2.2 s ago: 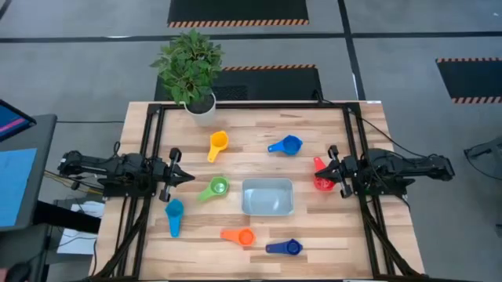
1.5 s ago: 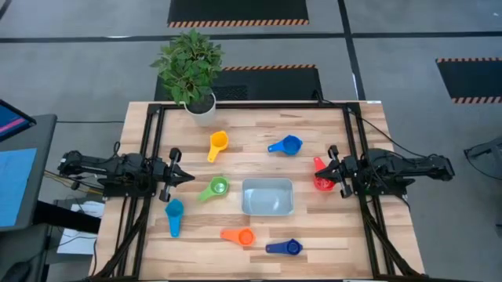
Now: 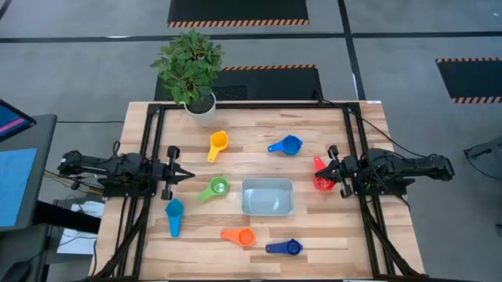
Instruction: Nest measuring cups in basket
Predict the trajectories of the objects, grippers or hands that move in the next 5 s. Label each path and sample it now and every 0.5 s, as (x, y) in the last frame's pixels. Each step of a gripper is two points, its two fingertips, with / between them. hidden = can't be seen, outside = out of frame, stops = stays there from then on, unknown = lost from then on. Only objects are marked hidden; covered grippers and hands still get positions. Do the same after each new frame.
robot's left gripper: (196, 177)/(196, 177) (196, 175)/(196, 175) (196, 172)/(196, 172) (189, 163)/(189, 163) (186, 154)/(186, 154) (218, 144)/(218, 144) (231, 135)/(231, 135) (220, 139)/(220, 139) (219, 140)/(219, 140) (215, 146)/(215, 146) (214, 146)/(214, 146)
robot's right gripper: (316, 177)/(315, 175) (316, 176)/(315, 174) (316, 173)/(315, 171) (317, 174)/(316, 172) (325, 167)/(324, 165) (322, 155)/(322, 153) (324, 146)/(325, 144) (316, 149)/(317, 147) (325, 149)/(326, 148) (317, 156)/(318, 154) (320, 163)/(321, 161)

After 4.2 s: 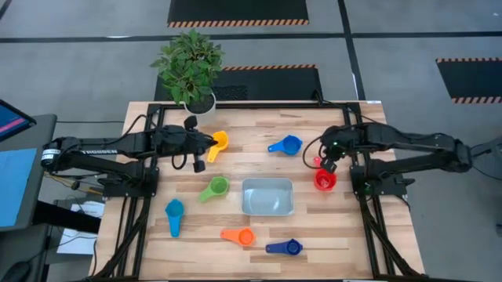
robot's left gripper: (218, 142)/(218, 142) (215, 146)/(215, 146) (214, 146)/(214, 146) (214, 145)/(214, 145) (214, 145)/(214, 145) (223, 138)/(223, 138) (279, 135)/(279, 135) (302, 155)/(302, 155) (312, 171)/(310, 180) (305, 186)/(303, 196) (299, 187)/(297, 197)
robot's right gripper: (322, 153)/(323, 151) (317, 158)/(317, 156) (326, 164)/(326, 163) (320, 159)/(321, 158) (320, 163)/(321, 161) (322, 159)/(323, 158) (335, 143)/(336, 142) (348, 151)/(349, 149) (350, 159)/(350, 157) (336, 166)/(336, 166) (334, 164)/(334, 164)

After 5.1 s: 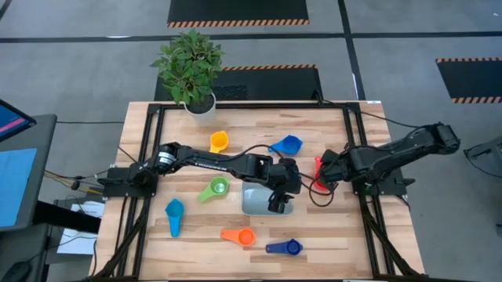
red measuring cup: (324, 176) (323, 177) (316, 183) (314, 186) stops
robot's left gripper: (295, 188)/(293, 198) (294, 189)/(292, 199) (294, 189)/(292, 199) (291, 189)/(289, 199) (291, 189)/(289, 198) (302, 182)/(301, 192) (309, 176)/(307, 185) (309, 178)/(307, 187) (295, 168)/(294, 177) (294, 150)/(294, 158) (291, 149)/(291, 157)
robot's right gripper: (334, 164)/(334, 164) (334, 167)/(334, 166) (323, 175)/(324, 175) (318, 175)/(318, 174) (342, 160)/(343, 160) (359, 185)/(359, 185) (349, 199)/(349, 198) (338, 197)/(338, 195) (328, 188)/(328, 187) (333, 192)/(333, 191) (332, 193)/(332, 192)

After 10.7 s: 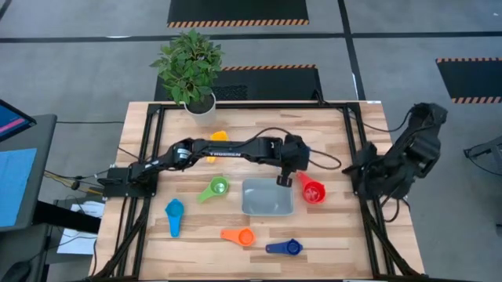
blue measuring cup: hidden (308, 172) (311, 183) (312, 187) (312, 189) (312, 190) (311, 192) stops
robot's left gripper: (299, 164)/(299, 164) (308, 182)/(308, 182) (312, 193)/(312, 193) (320, 195)/(320, 195) (315, 197)/(315, 197) (313, 199)/(313, 199) (312, 199)/(312, 200) (313, 198)/(312, 199) (313, 198)/(313, 200) (316, 193)/(313, 201) (303, 171)/(301, 179)
robot's right gripper: (342, 172)/(342, 172) (344, 170)/(344, 169) (344, 171)/(344, 169) (344, 172)/(344, 172) (343, 176)/(343, 174) (343, 176)/(343, 175) (343, 176)/(343, 175) (343, 178)/(344, 176) (344, 179)/(344, 177) stops

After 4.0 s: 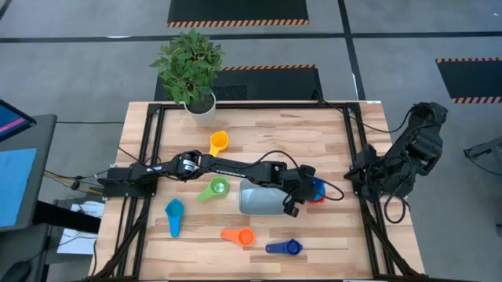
robot's left gripper: (313, 198)/(313, 200) (316, 193)/(313, 201) (303, 171)/(301, 179) (250, 166)/(250, 171) (203, 159)/(203, 162) (218, 161)/(218, 162) (220, 165)/(220, 166) (230, 164)/(230, 164) stops
robot's right gripper: (344, 179)/(344, 177) (344, 179)/(344, 177) (346, 182)/(346, 180) (324, 184)/(324, 183) (304, 186)/(304, 185) (305, 218)/(305, 217) (299, 217)/(299, 216) (301, 218)/(301, 218) (300, 211)/(300, 210) (295, 198)/(295, 197) (294, 186)/(294, 185)

